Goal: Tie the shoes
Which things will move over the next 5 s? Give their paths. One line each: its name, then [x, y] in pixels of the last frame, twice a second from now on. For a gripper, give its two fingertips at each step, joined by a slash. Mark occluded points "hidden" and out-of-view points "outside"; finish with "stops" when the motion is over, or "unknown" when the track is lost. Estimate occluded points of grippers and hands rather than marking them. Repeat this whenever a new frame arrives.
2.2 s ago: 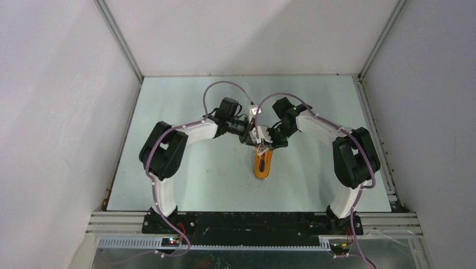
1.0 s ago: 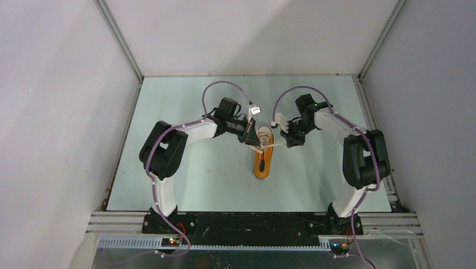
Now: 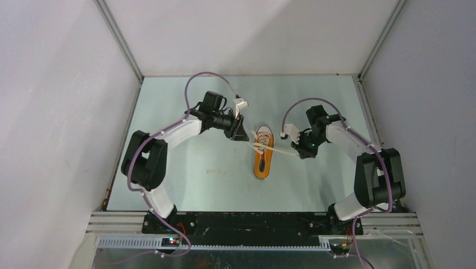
robot's left gripper: [248, 137]/[249, 140] [247, 139]/[252, 140] [238, 137]/[238, 137] [234, 141]/[234, 141] [230, 145]/[230, 145] [243, 152]/[243, 152] [252, 166]/[252, 166] [230, 150]/[230, 150] [224, 150]/[224, 150] [228, 152]/[228, 152] [241, 155]/[241, 155]
robot's right gripper: [301, 158]/[301, 158] [301, 157]/[301, 157] [312, 153]/[312, 153] [334, 154]/[334, 154] [324, 160]/[325, 158] [280, 161]/[281, 151] [281, 144]/[281, 144] [305, 143]/[305, 143] [312, 152]/[312, 152] [312, 151]/[312, 151] [278, 153]/[280, 143]

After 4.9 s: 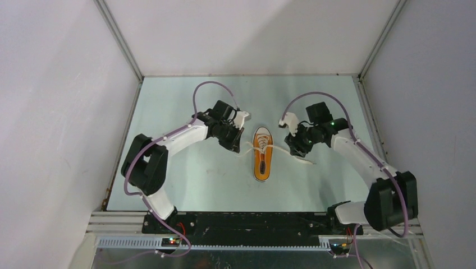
robot's left gripper: [239, 151]/[239, 151] [243, 157]/[243, 157] [243, 156]/[243, 156] [240, 154]/[243, 155] [235, 137]/[241, 144] [250, 134]/[252, 144] [254, 145]/[254, 147] [254, 144]/[254, 144] [252, 140]/[252, 140] [252, 140]/[252, 140] [254, 141]/[258, 147]
robot's right gripper: [291, 153]/[294, 146] [253, 159]/[252, 150] [243, 160]/[241, 154] [242, 156]/[242, 156] [252, 144]/[252, 144] [256, 143]/[256, 143] [256, 147]/[256, 147] [262, 144]/[264, 140] [258, 149]/[259, 144] [255, 142]/[255, 142] [259, 138]/[259, 138]

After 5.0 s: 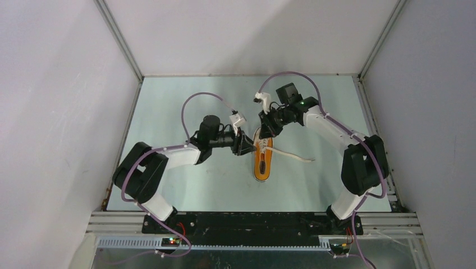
robot's left gripper: [254, 143]/[257, 148] [257, 130]/[263, 140] [264, 138]/[266, 145] [263, 143]/[265, 148] [266, 145]/[267, 149] [266, 148]/[267, 150] [266, 148]/[266, 148] [266, 151]/[266, 151] stops
robot's right gripper: [259, 138]/[259, 138] [260, 138]/[260, 138] [261, 137]/[261, 137] [262, 137]/[262, 137] [264, 136]/[264, 136] [264, 135]/[264, 135] [265, 135]/[265, 135] [297, 147]/[302, 141] [308, 160]/[310, 152] [309, 160]/[309, 160] [283, 116]/[283, 116]

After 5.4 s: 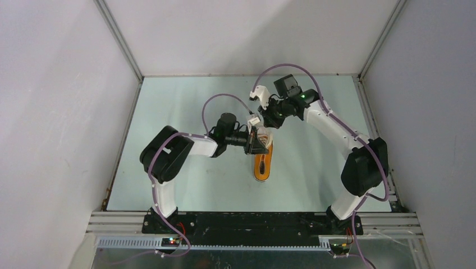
robot's right gripper: [265, 125]/[265, 125] [266, 161]/[266, 161] [273, 149]/[273, 149] [257, 146]/[257, 146] [275, 175]/[275, 175] [284, 170]/[284, 170] [284, 165]/[284, 165] [283, 165]/[283, 165] [281, 167]/[281, 167] [285, 160]/[286, 155] [273, 145]/[271, 135]

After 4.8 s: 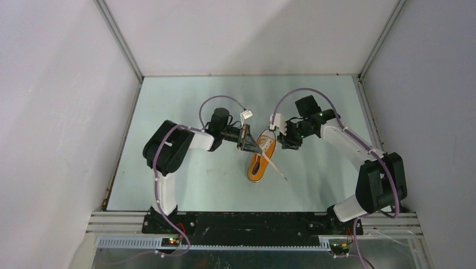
robot's left gripper: [262, 152]/[262, 152] [261, 153]/[261, 153] [258, 156]/[258, 156] [258, 148]/[259, 151] [258, 147]/[260, 152] [259, 153]/[259, 154] [259, 152]/[259, 152] [257, 150]/[257, 150] [257, 147]/[257, 147] [255, 148]/[255, 148] [252, 149]/[252, 150]
robot's right gripper: [282, 148]/[282, 141] [269, 146]/[265, 136] [265, 148]/[265, 148] [264, 144]/[264, 144] [265, 148]/[265, 148] [264, 149]/[264, 149] [267, 144]/[268, 139] [263, 148]/[264, 144] [257, 151]/[258, 148] stops

